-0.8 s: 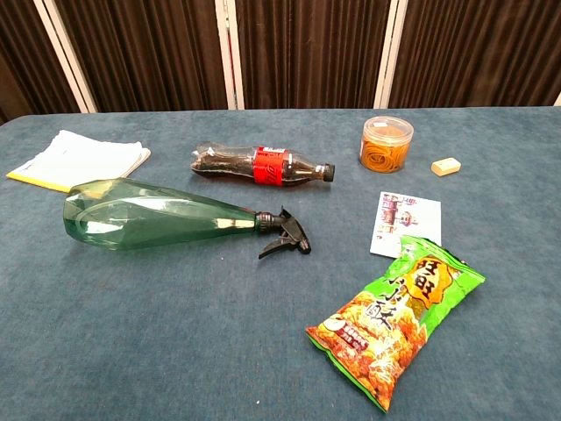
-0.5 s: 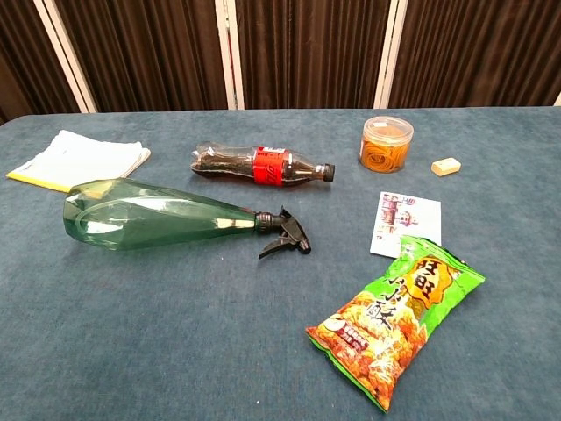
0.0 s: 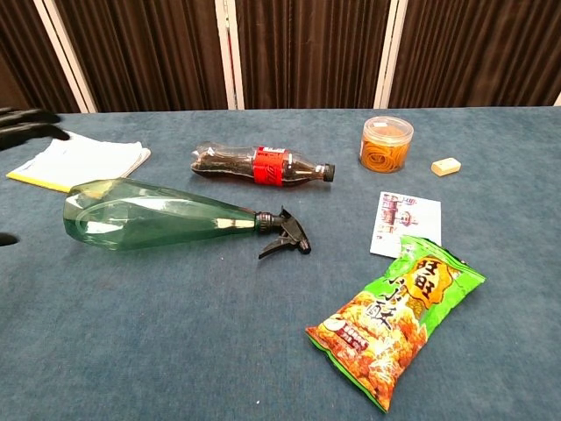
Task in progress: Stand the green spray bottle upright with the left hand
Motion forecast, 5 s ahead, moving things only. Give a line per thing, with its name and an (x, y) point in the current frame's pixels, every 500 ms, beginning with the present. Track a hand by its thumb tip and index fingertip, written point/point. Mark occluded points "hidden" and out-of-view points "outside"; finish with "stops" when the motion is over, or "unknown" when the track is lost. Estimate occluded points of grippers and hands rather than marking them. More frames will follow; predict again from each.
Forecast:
green spray bottle: (171, 218) (171, 218) (169, 207) (171, 194) (180, 166) (159, 126) (125, 137) (131, 174) (115, 187) (95, 189) (76, 190)
left robot hand: (18, 239)/(69, 138) (196, 237)/(246, 159) (188, 234)/(230, 170) (187, 226)/(217, 174) (206, 182)/(210, 131) (189, 96)/(152, 54) (147, 105)/(111, 64) (166, 178)/(139, 107) (151, 202)/(130, 129) (131, 207)/(122, 147) (109, 209)/(107, 152)

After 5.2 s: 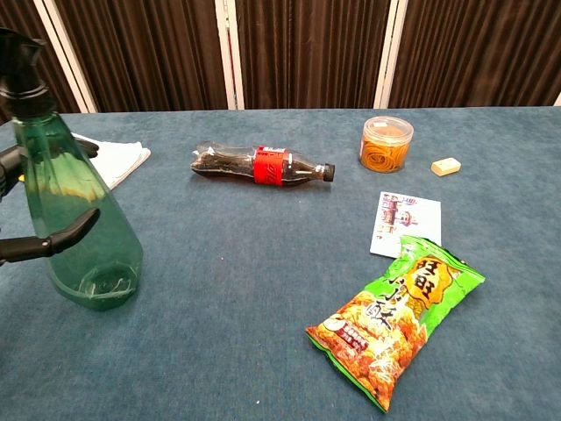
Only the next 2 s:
green spray bottle: (68, 191) (49, 198) stops
left robot hand: (99, 210)/(98, 149) (70, 223)/(50, 136) (57, 221)/(18, 133) (47, 226)/(2, 139) outside

